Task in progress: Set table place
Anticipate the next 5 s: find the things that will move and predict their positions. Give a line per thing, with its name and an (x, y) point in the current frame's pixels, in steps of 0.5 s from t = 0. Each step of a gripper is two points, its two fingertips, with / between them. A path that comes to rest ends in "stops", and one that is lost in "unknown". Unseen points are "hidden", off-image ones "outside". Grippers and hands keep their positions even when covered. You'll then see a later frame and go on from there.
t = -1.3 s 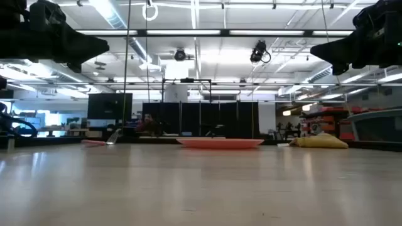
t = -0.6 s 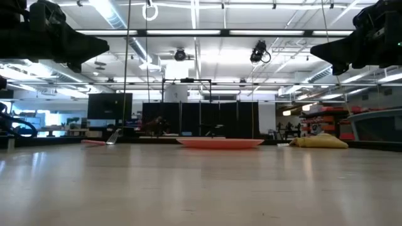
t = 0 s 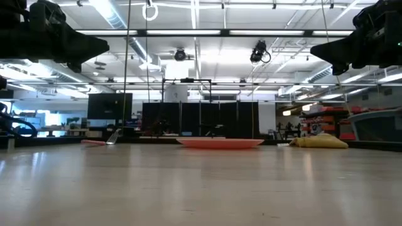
pink plate: (220, 143) (220, 143) (220, 143) (220, 143) (220, 143) (220, 143) (220, 143) (220, 143) (221, 143) (214, 141) (207, 138)
robot's left gripper: (109, 48)/(107, 45) (109, 48)/(107, 45) (109, 48)/(107, 44) (108, 32)/(108, 32) (131, 54)/(131, 54) (166, 76)/(167, 76) (180, 114)/(180, 117) (197, 134)/(196, 139) (201, 143)/(201, 149) (199, 143)/(199, 145) (198, 141)/(198, 141)

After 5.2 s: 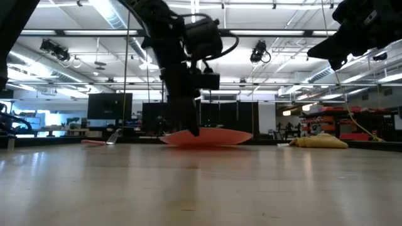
pink plate: (206, 137) (205, 142) (205, 146) stops
robot's left gripper: (198, 136)/(198, 136) (192, 138)/(192, 138) (193, 148)/(193, 149) (202, 145)/(201, 149) (228, 96)/(232, 96) (232, 28)/(238, 25) outside outside outside outside outside
robot's right gripper: (309, 55)/(308, 56) (311, 53)/(310, 54) (312, 53)/(311, 54) (312, 53)/(311, 54) (320, 34)/(320, 35) outside outside outside outside outside outside

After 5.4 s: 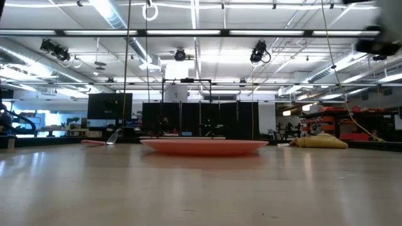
white bowl: (394, 16) (264, 31) (207, 98) (208, 117) (206, 123) stops
robot's right gripper: outside (261, 60)/(261, 60) (216, 101)/(216, 101) (216, 123)/(216, 123) (210, 124)/(210, 124) (212, 120)/(213, 120) (210, 106)/(211, 108) (221, 32)/(221, 39) outside outside outside

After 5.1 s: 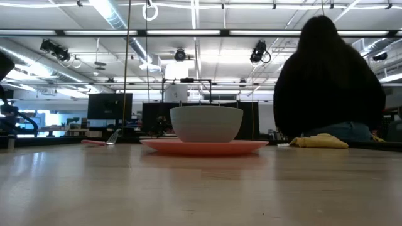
spoon with orange handle: hidden hidden hidden hidden hidden hidden (50, 81) (62, 69) (112, 47) (158, 55) (174, 81)
robot's left gripper: outside outside outside outside outside outside (31, 105)/(37, 103) (84, 81)/(88, 78) (118, 47)/(121, 45) (164, 60)/(167, 58) (180, 88)/(183, 86)

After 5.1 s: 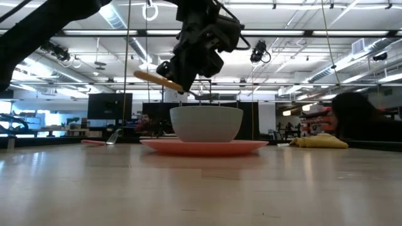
spoon with orange handle: (176, 87) (177, 97) (177, 102) (178, 105) stops
robot's left gripper: (180, 93)/(183, 91) (179, 102)/(183, 101) (180, 103)/(185, 101) (182, 100)/(188, 97) (184, 60)/(189, 58) (174, 46)/(179, 44) (172, 49)/(176, 48) (117, 75)/(122, 76) (95, 105)/(102, 106) (87, 133)/(95, 134) (86, 140)/(96, 141)
robot's right gripper: outside outside outside outside outside outside outside outside outside outside outside/(260, 1)

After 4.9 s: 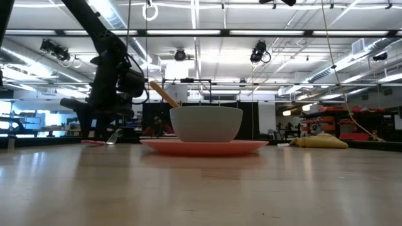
fork with pink handle: (102, 141) (103, 141) (105, 141) (107, 140) (106, 135) (103, 126) (99, 122) (102, 138) (100, 144) stops
robot's left gripper: (86, 140)/(96, 141) (90, 144)/(100, 145) (94, 147)/(101, 147) (95, 147)/(100, 148) (95, 139)/(100, 139) (92, 126)/(98, 126) (88, 126)/(96, 126) (87, 147)/(96, 147) (83, 151)/(96, 153) (77, 147)/(91, 148) (79, 112)/(83, 111)
robot's right gripper: outside/(260, 2) outside/(260, 1) outside/(260, 1) outside/(260, 1) outside/(260, 1) outside/(260, 1) outside/(260, 1) outside/(260, 1) outside/(260, 1) outside/(260, 1) outside

